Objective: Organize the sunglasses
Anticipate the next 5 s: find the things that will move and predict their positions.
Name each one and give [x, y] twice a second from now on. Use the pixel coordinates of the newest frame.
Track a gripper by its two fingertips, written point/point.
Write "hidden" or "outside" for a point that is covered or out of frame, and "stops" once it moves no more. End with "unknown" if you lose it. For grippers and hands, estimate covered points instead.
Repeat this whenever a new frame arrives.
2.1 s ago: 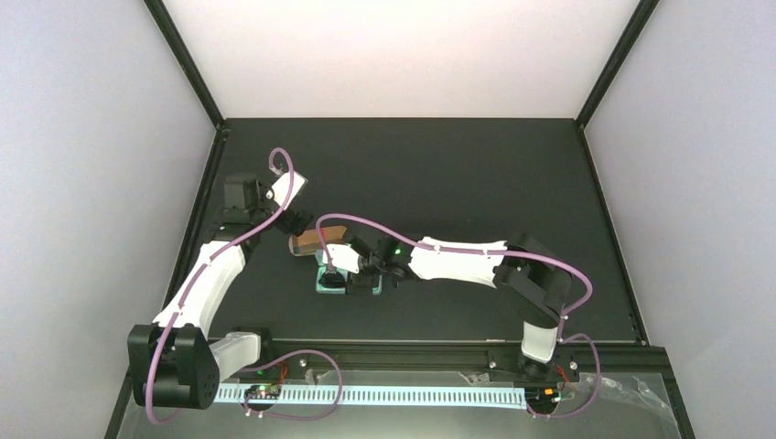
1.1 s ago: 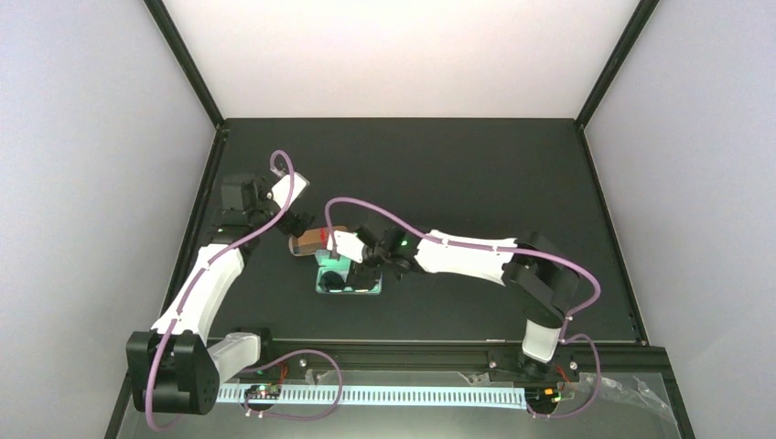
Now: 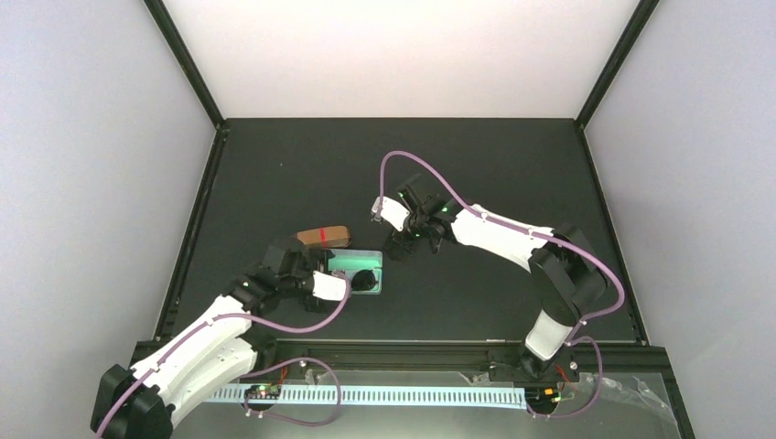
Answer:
left gripper: [341, 281]/[331, 252] [342, 280]/[329, 253] [342, 279]/[328, 253] [341, 279]/[325, 254] [335, 278]/[321, 255] [330, 274]/[319, 254] [328, 269]/[319, 251] stops
right gripper: [395, 260]/[386, 250] [396, 261]/[386, 251] [396, 262]/[386, 252] [396, 263]/[386, 254] [398, 267]/[387, 256] [402, 271]/[391, 261] [404, 274]/[393, 265] [404, 274]/[393, 266] [404, 274]/[393, 266] [400, 274]/[390, 266] [389, 270]/[380, 263]

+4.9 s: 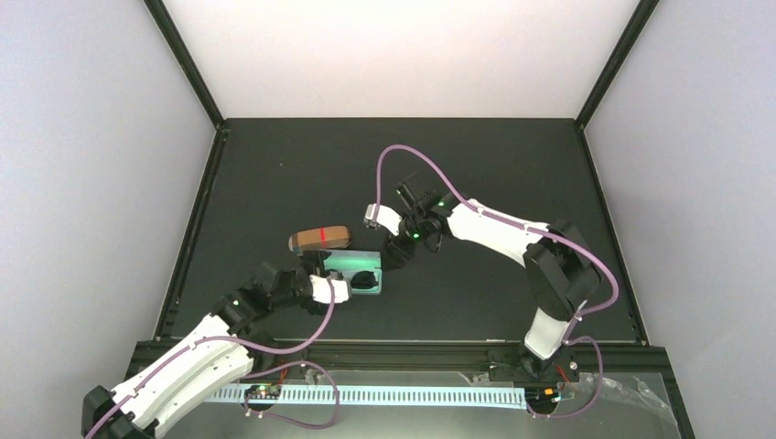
blue-gray glasses case with green lining: [349, 273] [350, 274] [350, 277] [349, 280] [347, 282] [341, 288] [337, 292] [335, 295] [330, 300] [328, 305] [326, 311]
black sunglasses: [349, 280] [348, 282] [348, 283] [346, 285] [344, 287] [340, 294] [336, 298] [334, 301] [330, 305] [328, 310] [327, 316]
left gripper: [326, 267]/[319, 252] [325, 264]/[329, 254] [327, 263]/[337, 256] [325, 268]/[336, 262] [323, 274]/[334, 268] [319, 284]/[329, 279] [313, 292]/[323, 287] [306, 296]/[316, 290] [299, 304]/[309, 298] [298, 314]/[308, 309] [297, 323]/[306, 318]
right gripper: [392, 270]/[382, 263] [383, 268]/[376, 262] [374, 269]/[369, 263] [372, 273]/[367, 267] [370, 275]/[365, 269] [365, 281]/[360, 275] [362, 287]/[356, 281] [360, 292]/[354, 285] [357, 298]/[351, 291] [359, 302]/[353, 295] [360, 309]/[355, 301]

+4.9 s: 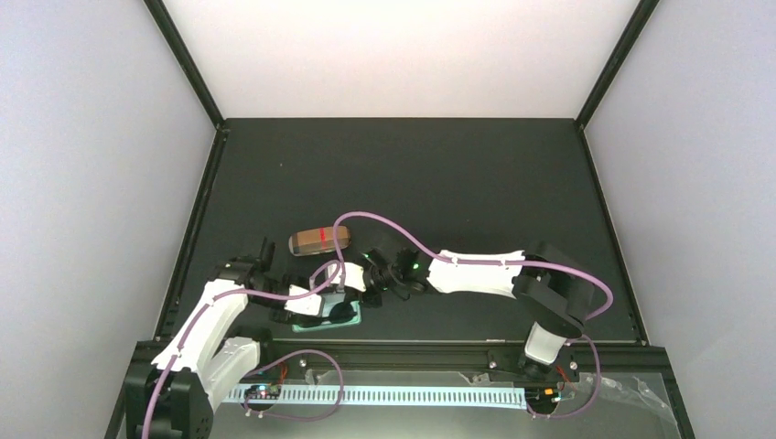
blue-gray glasses case with green lining: [326, 310] [326, 314] [326, 315] [327, 315] [328, 312] [331, 306] [339, 293] [375, 262] [403, 235] [411, 233] [413, 233]
black sunglasses: [327, 315] [326, 319] [325, 320] [325, 320] [326, 320] [330, 314] [337, 300] [373, 271] [399, 242] [406, 239] [409, 239]
left gripper: [297, 324]/[307, 319] [295, 322]/[304, 316] [294, 319]/[302, 312] [294, 312]/[303, 306] [298, 307]/[306, 301] [301, 303]/[310, 298] [303, 295]/[312, 289] [324, 274]/[334, 268] [357, 266]/[365, 260] [370, 248]/[378, 240] [377, 238]/[383, 230]
right gripper: [360, 307]/[354, 300] [361, 315]/[357, 307] [361, 320]/[358, 311] [361, 317]/[357, 309] [362, 311]/[357, 302] [367, 301]/[361, 293] [374, 290]/[368, 282] [413, 268]/[407, 258] [437, 248]/[430, 239] [443, 247]/[437, 236] [445, 246]/[440, 235]

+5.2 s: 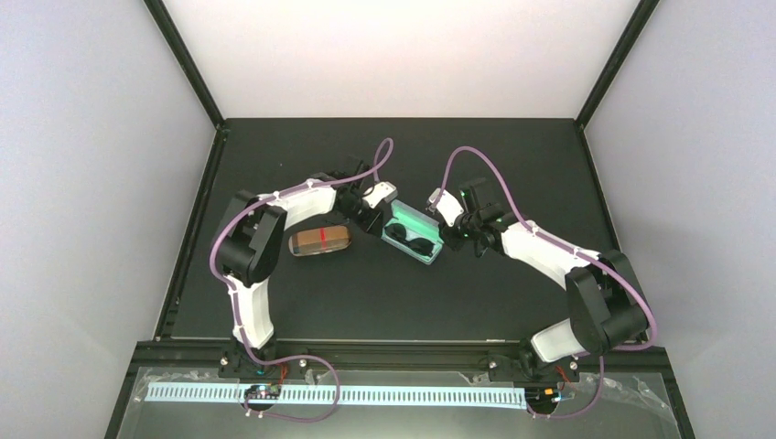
right gripper: [445, 246]/[440, 235] [445, 246]/[440, 235] [445, 246]/[440, 235] [444, 247]/[439, 236] [439, 256]/[435, 246] [432, 263]/[428, 253] [424, 265]/[422, 255] [420, 267]/[415, 256] [418, 267]/[409, 257] [418, 270]/[406, 260] [422, 268]/[411, 253]

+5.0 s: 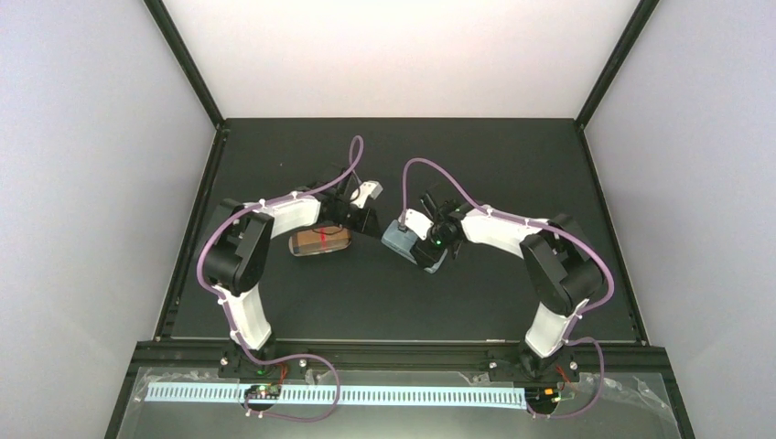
left gripper: [378, 238]/[382, 232] [372, 230]/[375, 224] [379, 228]/[382, 222] [388, 245]/[392, 238] [390, 244]/[394, 238] [364, 214]/[367, 208] [362, 209]/[365, 203] [361, 207]/[364, 201] [352, 204]/[356, 195] [331, 198]/[338, 182] [310, 192]/[320, 169]
right gripper: [422, 268]/[411, 253] [430, 269]/[417, 255] [432, 271]/[416, 259] [436, 269]/[424, 255] [432, 268]/[421, 253] [410, 266]/[398, 253] [403, 261]/[391, 249] [400, 260]/[388, 248] [416, 249]/[405, 235] [453, 223]/[446, 204] [489, 197]/[486, 173]

